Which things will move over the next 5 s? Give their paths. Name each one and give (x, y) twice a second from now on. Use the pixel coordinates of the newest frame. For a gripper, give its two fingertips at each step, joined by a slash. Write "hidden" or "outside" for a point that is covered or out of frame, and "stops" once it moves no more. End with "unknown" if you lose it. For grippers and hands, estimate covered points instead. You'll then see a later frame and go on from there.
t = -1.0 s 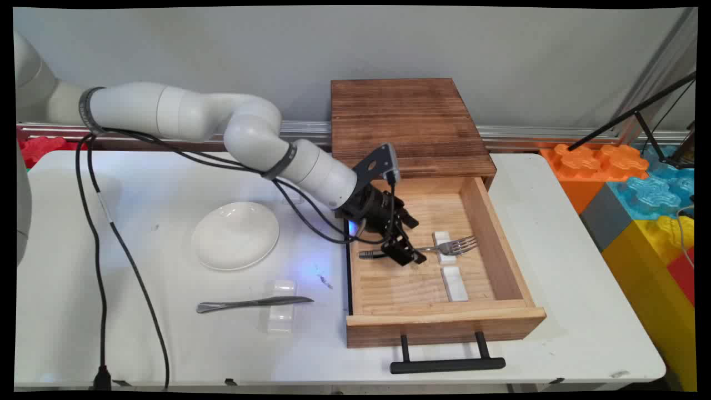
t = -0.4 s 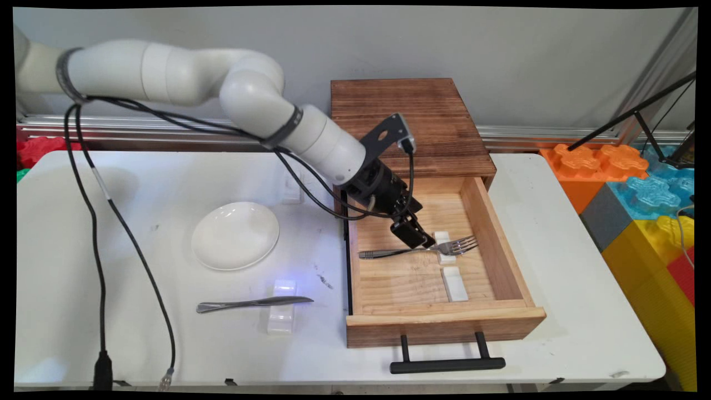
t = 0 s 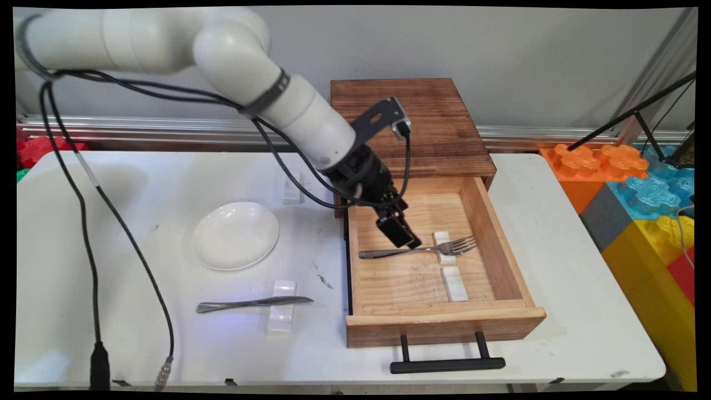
silver table knife: (254, 303) (254, 303) (254, 303) (254, 303) (254, 303) (254, 303) (254, 303) (253, 303) (253, 302) (254, 296) (258, 283)
black robot gripper: (418, 244)/(405, 207) (375, 254)/(365, 213) (314, 266)/(312, 222) (278, 280)/(280, 235) (259, 297)/(264, 251) (253, 311)/(259, 265) (252, 317)/(258, 274) (253, 313)/(257, 284) (253, 309)/(256, 294) (255, 301)/(257, 293) (259, 288)/(261, 280)

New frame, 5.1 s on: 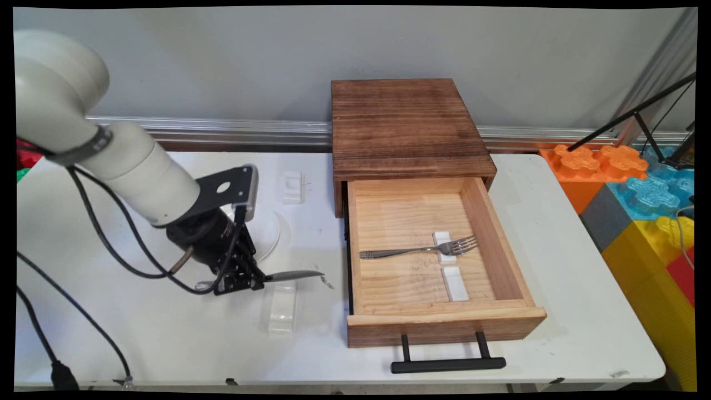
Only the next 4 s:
silver table knife: (259, 280) (275, 256) (307, 236) (361, 241) (400, 248) (429, 254) (444, 265) (440, 276) (433, 283)
black robot gripper: (260, 284)/(262, 277) (277, 260)/(279, 252) (308, 241)/(308, 232) (362, 246)/(361, 237) (402, 253)/(400, 245) (430, 260)/(428, 251) (443, 271)/(441, 262) (439, 281)/(437, 272) (432, 288)/(430, 280)

